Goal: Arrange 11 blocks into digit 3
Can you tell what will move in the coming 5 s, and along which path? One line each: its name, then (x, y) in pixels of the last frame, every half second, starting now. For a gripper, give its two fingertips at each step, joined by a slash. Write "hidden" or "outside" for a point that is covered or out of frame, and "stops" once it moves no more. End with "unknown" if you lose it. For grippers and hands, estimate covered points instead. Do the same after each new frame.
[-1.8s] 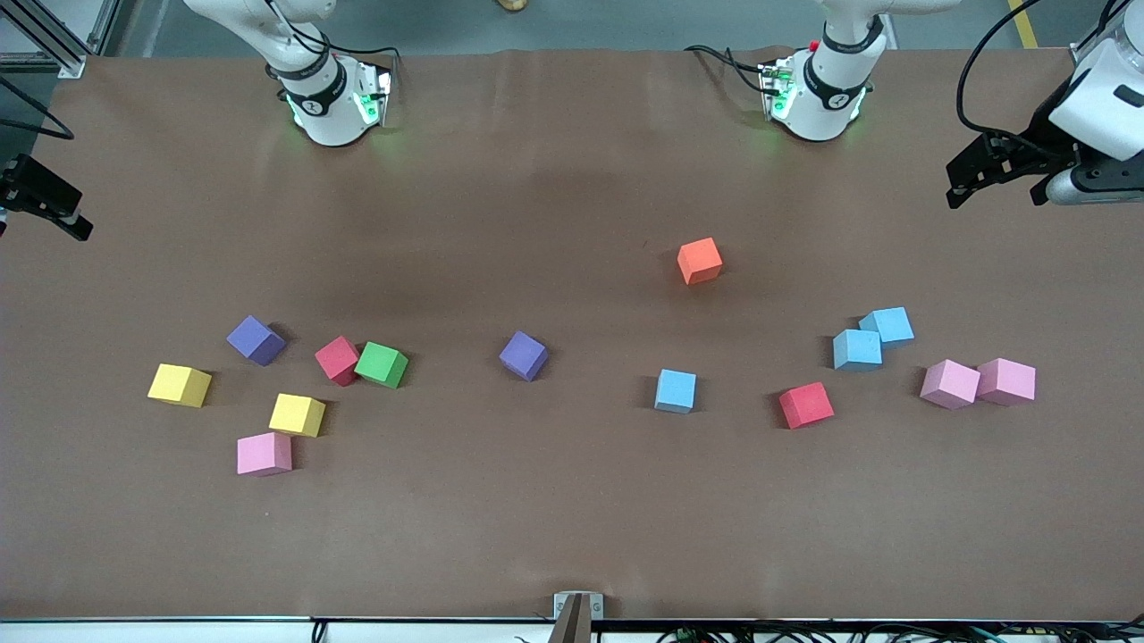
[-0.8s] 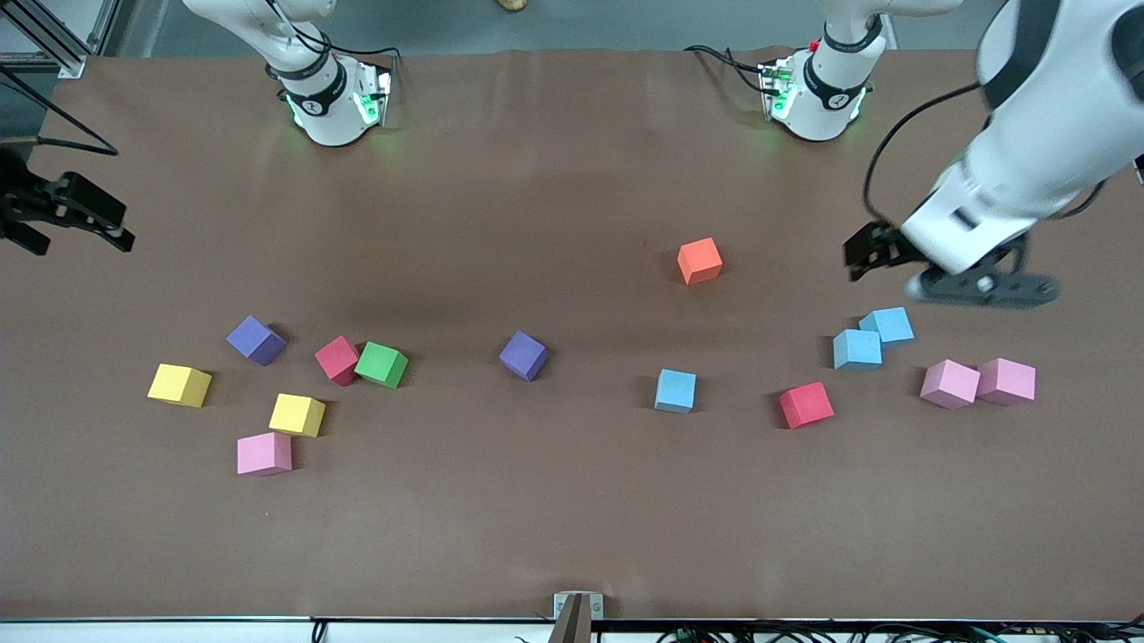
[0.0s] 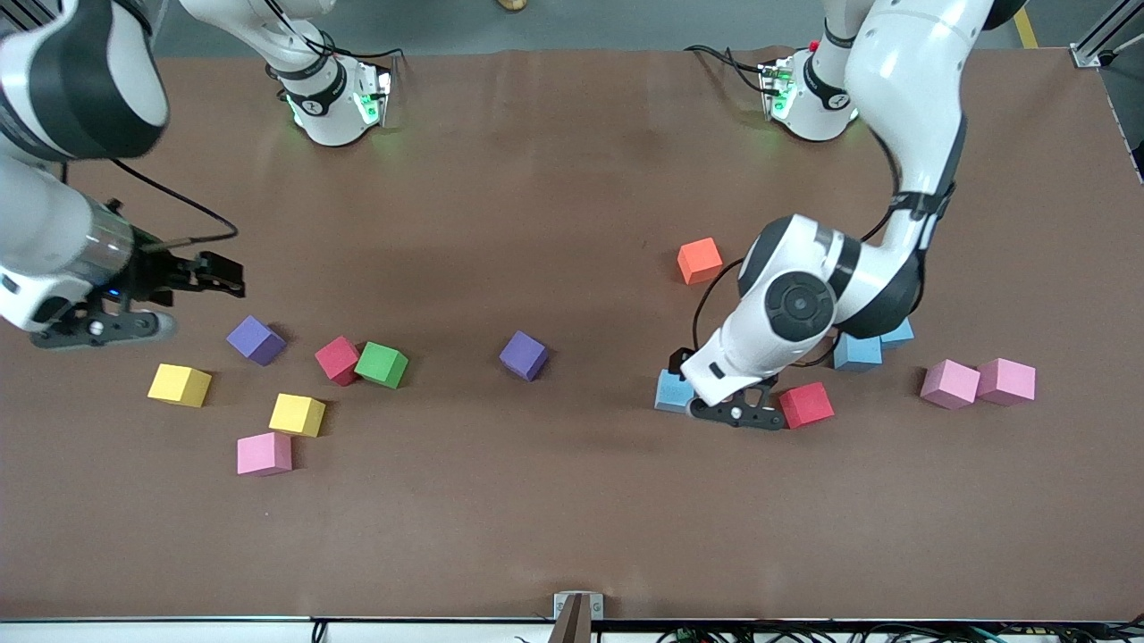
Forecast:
light blue cube: (676, 391) hidden hidden hidden hidden hidden hidden (580, 238) stops
robot's left gripper: (682, 376)/(735, 385) (654, 383)/(704, 387) (652, 393)/(699, 399) (654, 386)/(683, 385) (623, 310)/(651, 308) (584, 250)/(610, 247) (570, 240)/(594, 238) (569, 242)/(594, 240) (565, 243)/(589, 241) (564, 245)/(592, 244) (556, 242)/(601, 240)
robot's right gripper: (177, 300)/(243, 291) (260, 328)/(319, 323) (317, 350)/(367, 356) (332, 386)/(379, 394) (342, 389)/(388, 397) (349, 370)/(393, 381) (356, 357)/(399, 371) (363, 357)/(397, 369) (373, 362)/(401, 373) (356, 352)/(388, 363) (351, 350)/(384, 361)

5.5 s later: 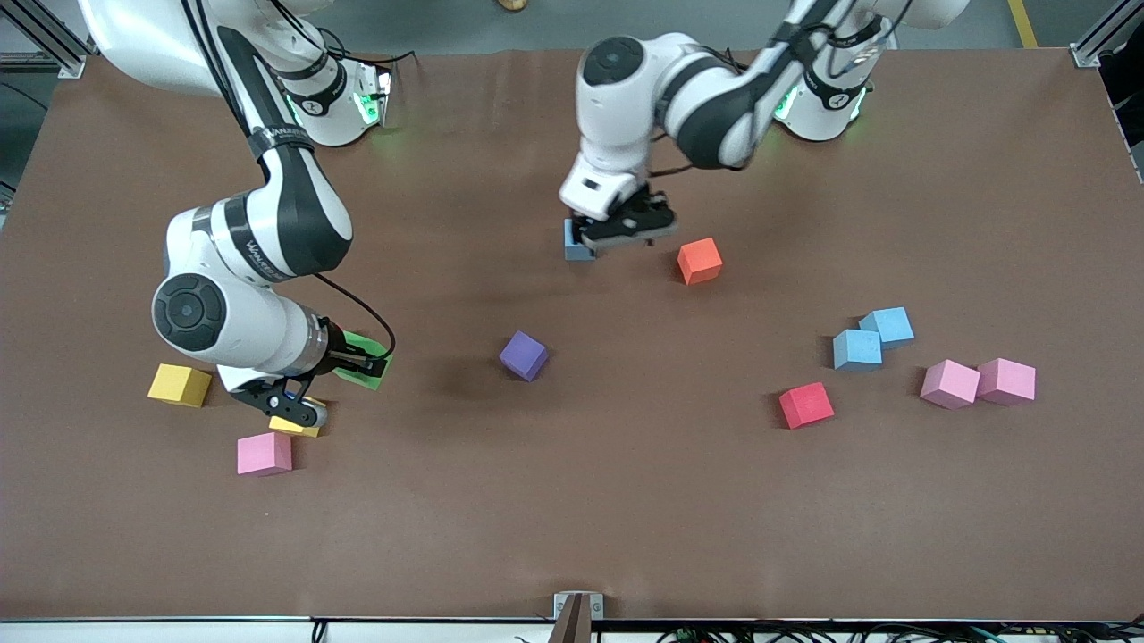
green cube: (363, 361) (373, 351) (419, 331) (458, 293) (492, 263) (516, 249) (531, 245) (538, 245) (549, 240) stops
orange cube: (699, 261) (699, 261) (699, 261) (699, 261) (699, 261) (699, 261) (691, 259) (668, 252) (654, 248) (636, 241) (623, 238)
robot's left gripper: (593, 252)/(645, 242) (699, 280)/(748, 260) (695, 283)/(738, 269) (694, 274)/(737, 264) (687, 278)/(730, 269) (688, 273)/(723, 266) (682, 271)/(708, 261) (663, 267)/(682, 249) (659, 268)/(665, 243) (645, 255)/(643, 230) (628, 255)/(626, 229)
robot's right gripper: (344, 353)/(377, 365) (356, 345)/(387, 362) (409, 332)/(432, 354) (447, 275)/(462, 300) (493, 246)/(499, 273) (517, 237)/(518, 264) (531, 232)/(531, 258) (540, 232)/(538, 257) (554, 226)/(551, 252) stops

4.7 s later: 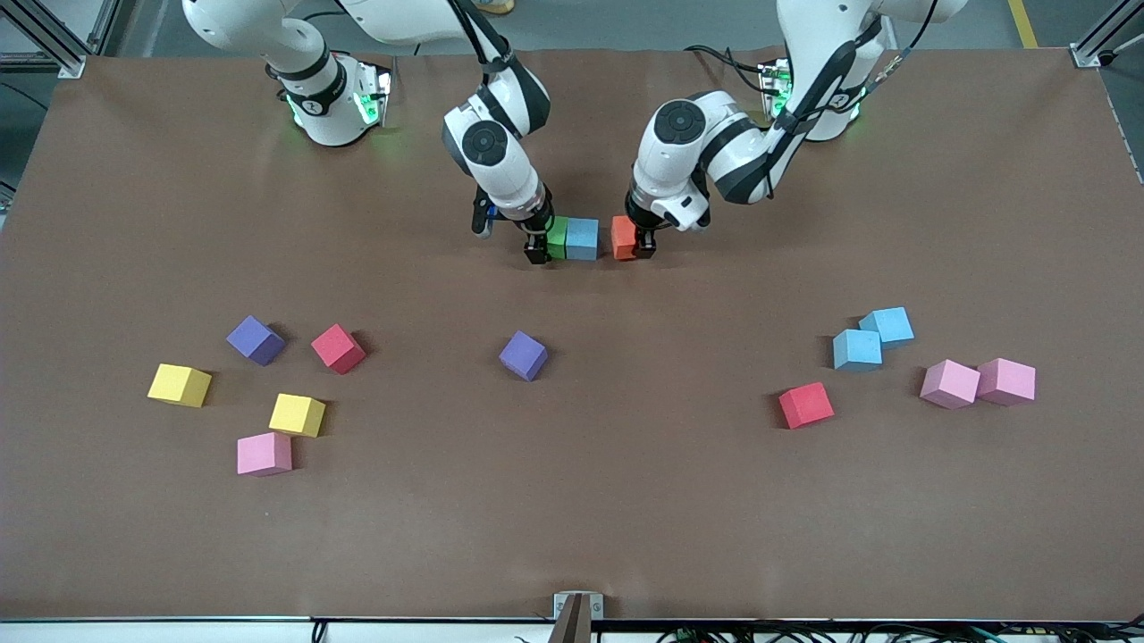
red cube: (338, 348) (338, 348) (338, 348) (338, 348) (338, 348) (338, 348) (340, 348) (340, 348) (339, 348) (346, 350) (368, 354)
robot's left gripper: (636, 253)/(634, 228) (627, 255)/(625, 230) (623, 257)/(623, 232) (620, 257)/(621, 231) (617, 253)/(618, 228) (618, 254)/(619, 228) (616, 263)/(618, 224) (610, 262)/(613, 221) (598, 254)/(602, 211) (650, 316)/(663, 267) (746, 384)/(776, 338)
robot's right gripper: (550, 219)/(546, 257) (552, 215)/(549, 255) (553, 209)/(550, 251) (541, 207)/(539, 251) (427, 251)/(450, 293) (338, 301)/(373, 332) (315, 334)/(348, 363) (314, 339)/(346, 366) (322, 328)/(353, 355) (328, 335)/(352, 355) (351, 347)/(373, 363)

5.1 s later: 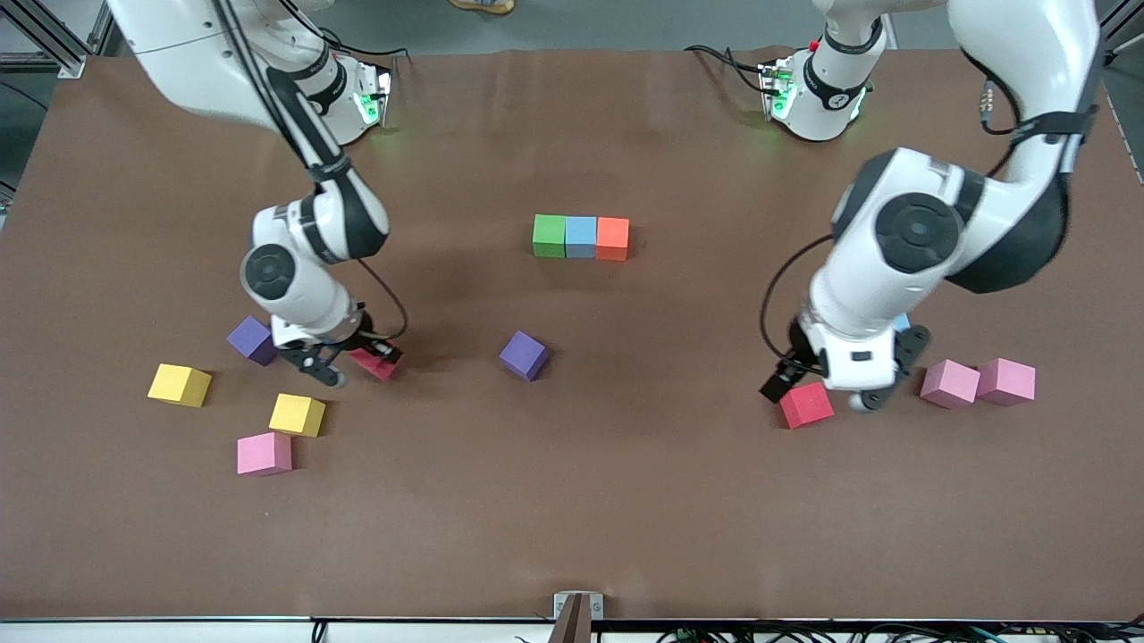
red cube: (374, 355) (470, 316) (514, 291) (532, 284) (536, 280) (540, 276) stops
robot's left gripper: (772, 391)/(807, 347) (884, 368)/(945, 342) (945, 308)/(1022, 296) (968, 260)/(1045, 249) (955, 242)/(1025, 231) (891, 304)/(953, 298) (848, 354)/(902, 349) (813, 398)/(863, 388) (789, 407)/(836, 391) (790, 414)/(835, 398) (795, 418)/(841, 403)
robot's right gripper: (369, 344)/(393, 358) (462, 306)/(489, 310) (501, 284)/(530, 284) (518, 284)/(546, 283) (522, 279)/(550, 280) (526, 273)/(554, 274) (528, 271)/(556, 271) (529, 269)/(557, 269) (530, 268)/(558, 268) (519, 269)/(562, 270) (512, 270)/(557, 273)

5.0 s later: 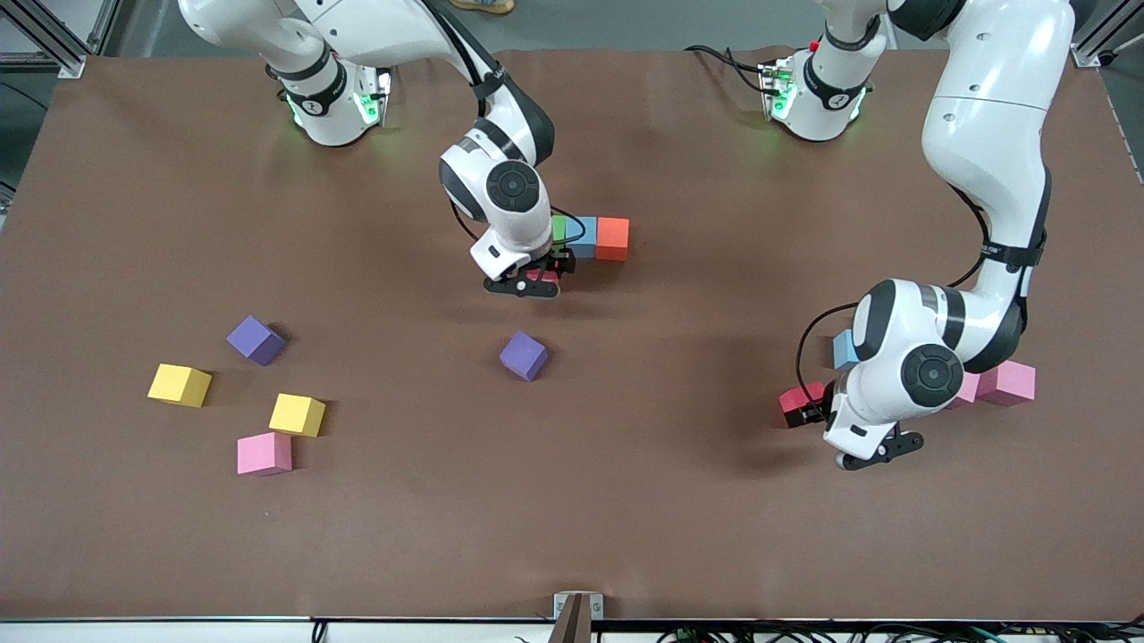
red cube: (806, 405) (806, 405) (808, 409) (816, 413) (823, 410) (824, 408) (822, 406) (826, 404) stops
yellow cube: (297, 414) (297, 414) (297, 414) (297, 414) (297, 414) (299, 414) (303, 413) (378, 378) (465, 330) (502, 317) (522, 316)
robot's left gripper: (795, 418)/(841, 403) (793, 421)/(839, 405) (798, 425)/(827, 414) (808, 429)/(833, 420) (820, 429)/(845, 420) (818, 425)/(843, 415) (818, 424)/(842, 414) (822, 425)/(848, 415) (826, 421)/(851, 412) stops
robot's right gripper: (512, 269)/(558, 273) (503, 269)/(549, 276) (380, 322)/(430, 316) (290, 367)/(338, 366) (273, 396)/(319, 398) (264, 411)/(310, 414) (284, 413)/(313, 414) (358, 384)/(386, 381) (458, 317)/(485, 315) (491, 305)/(518, 304) (508, 303)/(535, 304)

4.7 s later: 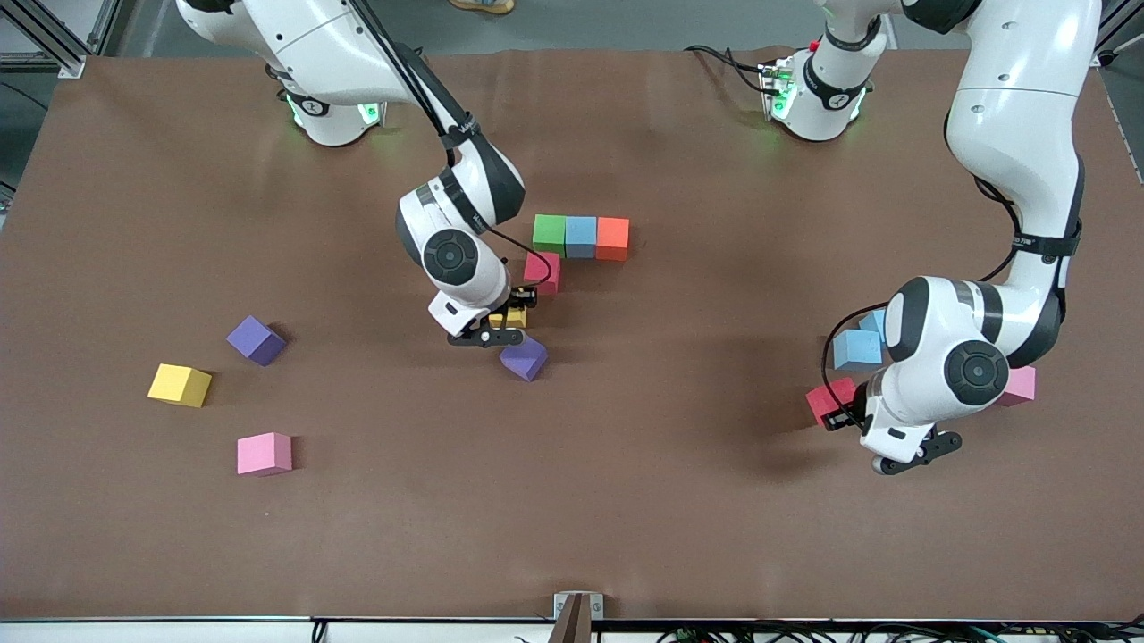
red cube: (833, 402) (833, 402) (833, 400) (834, 400) (835, 400) (834, 399) (832, 398) (830, 397) (813, 392) (775, 381) (731, 366)
yellow cube: (508, 316) (525, 316) (533, 318) (536, 315) (539, 311) (542, 302) stops
robot's left gripper: (831, 421)/(855, 411) (830, 419)/(855, 409) (829, 418)/(854, 408) (831, 418)/(856, 408) (831, 418)/(856, 408) (831, 418)/(856, 407) (828, 416)/(852, 406) (826, 414)/(851, 404) (820, 409)/(842, 397) (781, 398)/(798, 380) (741, 386)/(752, 363)
robot's right gripper: (494, 305)/(520, 305) (513, 304)/(540, 305) (522, 303)/(548, 305) (524, 302)/(550, 304) (525, 300)/(551, 302) (529, 293)/(555, 294) (529, 292)/(555, 293) (516, 289)/(561, 292) (484, 317)/(532, 329) (488, 356)/(528, 380) (500, 354)/(538, 377)

